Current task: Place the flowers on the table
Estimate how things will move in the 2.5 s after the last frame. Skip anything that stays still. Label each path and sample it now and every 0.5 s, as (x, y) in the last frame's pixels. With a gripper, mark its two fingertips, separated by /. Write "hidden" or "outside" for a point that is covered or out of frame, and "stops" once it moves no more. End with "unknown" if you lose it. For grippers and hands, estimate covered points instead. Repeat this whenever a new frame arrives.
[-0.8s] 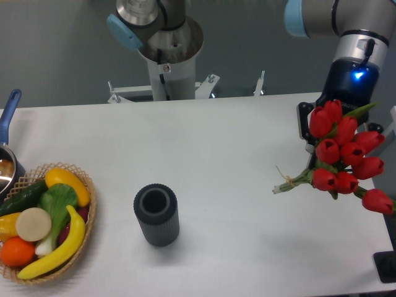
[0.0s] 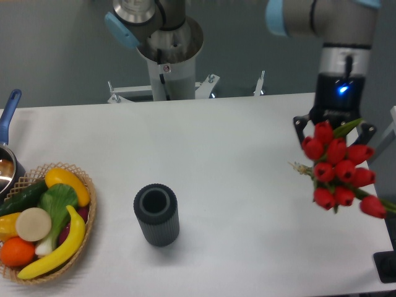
bouquet of red tulips: (339, 169) (312, 193) (285, 217) (263, 237) stops
gripper: (339, 170)/(318, 168) (302, 198)/(284, 196) (285, 217)/(269, 214) (277, 232)/(258, 226) (299, 235)/(264, 223) (347, 198)/(305, 187)

